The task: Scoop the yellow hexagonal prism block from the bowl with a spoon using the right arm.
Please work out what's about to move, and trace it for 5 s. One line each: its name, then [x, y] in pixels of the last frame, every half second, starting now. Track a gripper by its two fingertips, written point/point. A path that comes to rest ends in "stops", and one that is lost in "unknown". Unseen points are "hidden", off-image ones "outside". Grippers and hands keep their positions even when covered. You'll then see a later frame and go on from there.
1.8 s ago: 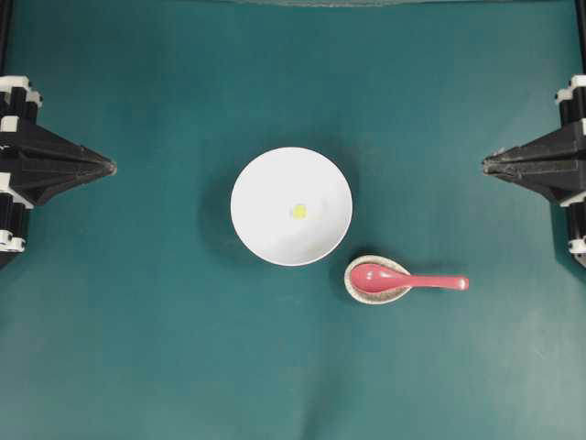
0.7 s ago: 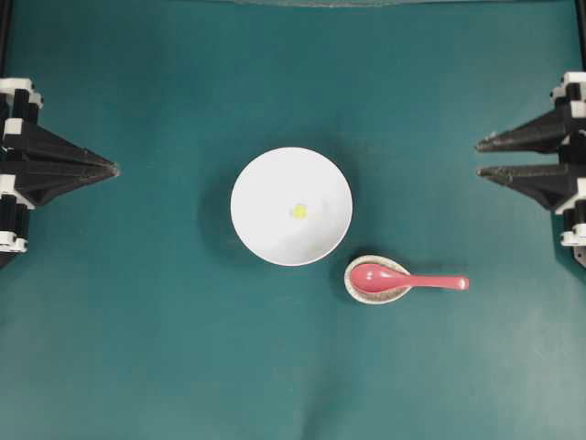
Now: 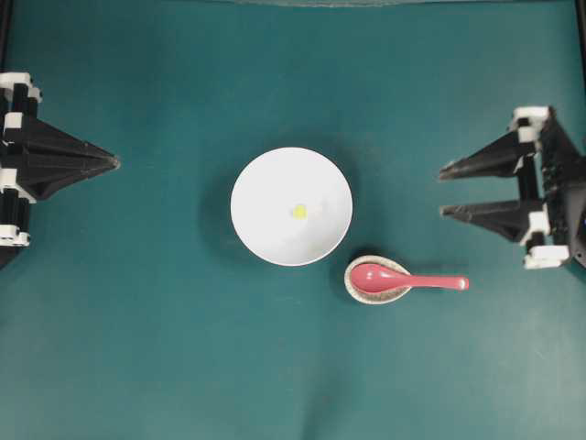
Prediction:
red spoon: [403, 280] [403, 280] [403, 280] [403, 280] [403, 280] [403, 280] [403, 279] [404, 267] [389, 241] [361, 216] [333, 195]
robot's right gripper: [451, 226]/[445, 164] [439, 263]/[430, 206] [436, 300]/[429, 247] [428, 310]/[426, 259] [429, 302]/[429, 253] [428, 302]/[429, 253] [428, 293]/[428, 261] [434, 285]/[433, 253] [420, 259]/[420, 225] [399, 208]/[400, 177] [363, 204]/[364, 174]

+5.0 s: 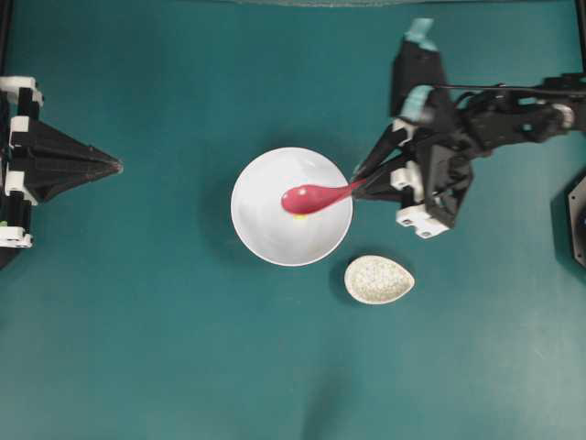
red spoon: [331, 193] [328, 198] [333, 197] [334, 200] [331, 204] [314, 204] [297, 203] [287, 203] [288, 199] [291, 195] [290, 192]
yellow hexagonal block: [299, 212] hidden hidden [299, 212] [298, 212] [277, 211] [258, 210] [248, 208] [246, 204] [244, 199] [242, 199]
robot's right gripper: [361, 206]/[362, 176] [355, 203]/[359, 174] [355, 203]/[360, 173] [354, 204]/[358, 175] [348, 211]/[352, 183] [323, 209]/[328, 180] [304, 210]/[308, 181] [292, 207]/[297, 178] [294, 205]/[299, 175] [304, 200]/[308, 171] [303, 200]/[308, 170]

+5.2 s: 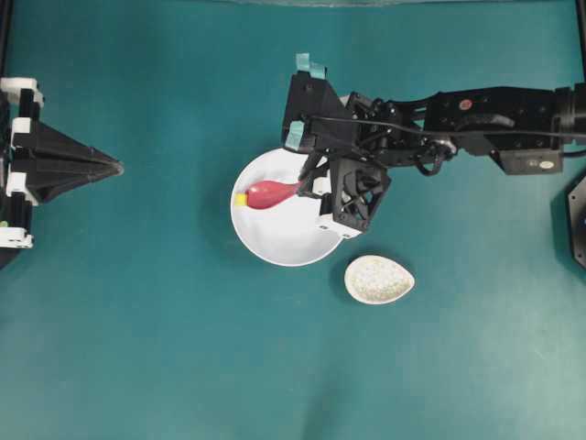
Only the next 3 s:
red spoon: [288, 192] [285, 192] [290, 189] [306, 187] [322, 191] [326, 187] [325, 184]
yellow hexagonal block: [241, 199] [248, 195] [254, 191] [272, 187] [287, 190] [289, 186] [286, 183]
robot's right gripper: [299, 199]/[304, 169] [297, 200]/[301, 170] [304, 197]/[309, 168] [329, 200]/[334, 170] [347, 205]/[352, 174] [355, 202]/[359, 170] [351, 198]/[355, 166]

